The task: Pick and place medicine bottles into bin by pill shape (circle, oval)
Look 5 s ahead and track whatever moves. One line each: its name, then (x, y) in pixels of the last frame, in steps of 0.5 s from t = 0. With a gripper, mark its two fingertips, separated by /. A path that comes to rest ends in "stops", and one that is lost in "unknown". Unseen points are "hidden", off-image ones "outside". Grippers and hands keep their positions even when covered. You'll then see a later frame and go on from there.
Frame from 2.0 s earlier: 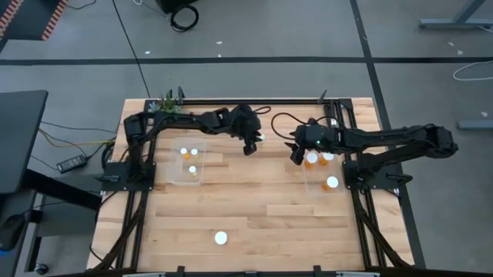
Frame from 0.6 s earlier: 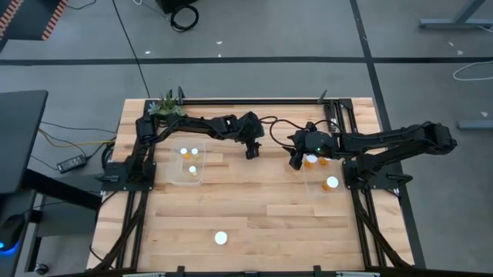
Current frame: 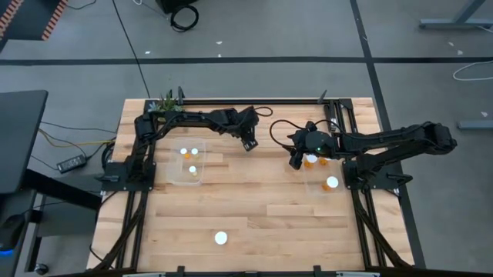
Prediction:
robot's left gripper: (247, 131)/(251, 138) (244, 133)/(250, 140) (241, 140)/(247, 146) (240, 139)/(243, 146) (237, 138)/(237, 148) (236, 140)/(235, 149) (234, 142)/(234, 147) (238, 143)/(238, 147) (256, 135)/(256, 139) (272, 131)/(272, 136) (276, 133)/(276, 138)

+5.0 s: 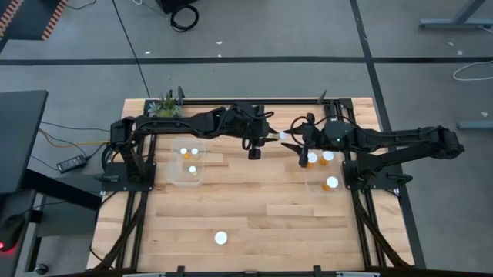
small white-capped pill bottle: (277, 136) (277, 134) (279, 134) (279, 136) (278, 139) (277, 142) (276, 144) (275, 145) (275, 146) stops
robot's left gripper: (276, 133)/(276, 138) (278, 131)/(278, 136) (280, 133)/(280, 138) (279, 131)/(279, 137) (272, 131)/(272, 142) (278, 140)/(278, 151) (279, 141)/(279, 148) (279, 145)/(279, 151) stops
robot's right gripper: (282, 143)/(284, 132) (281, 140)/(283, 128) (280, 138)/(282, 129) (280, 137)/(282, 130) (281, 139)/(282, 132) (275, 144)/(276, 137) (276, 146)/(277, 139) (278, 145)/(279, 136) (282, 143)/(284, 134) (282, 149)/(283, 139) (272, 153)/(273, 141)

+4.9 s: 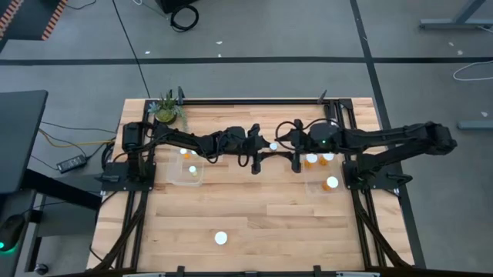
small white-capped pill bottle: (273, 148) (272, 148) (275, 148) (276, 149) (273, 160) (266, 172) (264, 176) stops
robot's left gripper: (277, 147)/(277, 153) (277, 147)/(277, 153) (275, 147)/(276, 154) (270, 144)/(270, 154) (266, 145)/(266, 154) (260, 147)/(261, 155) (257, 149)/(258, 157) (258, 157)/(258, 165) (258, 161)/(259, 169) (260, 165)/(260, 176) (262, 168)/(262, 179)
robot's right gripper: (274, 153)/(275, 141) (269, 152)/(270, 140) (272, 149)/(273, 142) (274, 150)/(275, 143) (272, 165)/(273, 158) (264, 175)/(265, 169) (260, 181)/(261, 175) (261, 182)/(262, 173) (271, 183)/(271, 173) (278, 182)/(279, 172) (284, 180)/(286, 169)

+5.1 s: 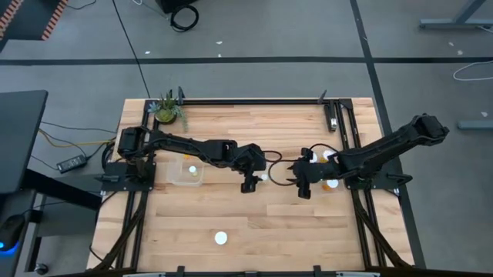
robot's left gripper: (262, 168)/(262, 179) (267, 172)/(267, 183) (269, 170)/(268, 183) (266, 172)/(266, 182) (265, 174)/(265, 181) (264, 173)/(263, 179) (255, 172)/(254, 178) (241, 180)/(241, 186) (223, 170)/(223, 176) (205, 157)/(207, 163) (195, 153)/(198, 159)

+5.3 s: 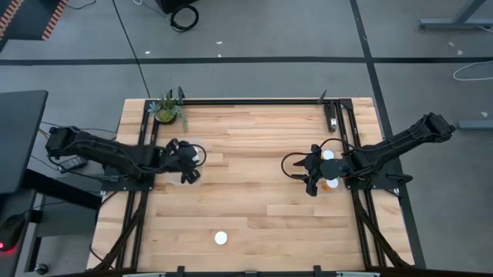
robot's left gripper: (196, 155)/(199, 160) (195, 157)/(199, 162) (195, 156)/(199, 163) (197, 153)/(202, 160) (216, 166)/(216, 174) (215, 170)/(214, 175) (212, 190)/(210, 194) (209, 206)/(206, 214) (210, 218)/(206, 228) (213, 224)/(208, 236) (219, 229)/(214, 241)

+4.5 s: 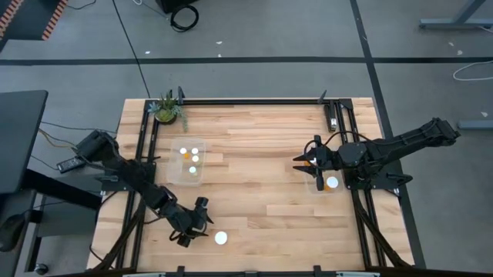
large white-capped pill bottle: (221, 238) (221, 238) (221, 238) (221, 238) (221, 238) (223, 233) (234, 221) (246, 205) (255, 189) (263, 178) (267, 168)
robot's left gripper: (213, 224)/(208, 236) (219, 229)/(214, 241) (222, 229)/(215, 244) (224, 228)/(216, 244) (228, 232)/(221, 247) (229, 232)/(225, 242) (239, 218)/(236, 228) (248, 204)/(246, 213) (256, 188)/(256, 197) (264, 175)/(264, 185) (270, 164)/(271, 174)
robot's right gripper: (293, 167)/(293, 160) (293, 167)/(293, 160) (293, 167)/(293, 160) (293, 167)/(293, 160) (293, 167)/(293, 160) (293, 167)/(293, 160) (289, 170)/(289, 163) (284, 175)/(284, 167) (278, 180)/(279, 168) (274, 180)/(275, 165) (271, 177)/(271, 160)

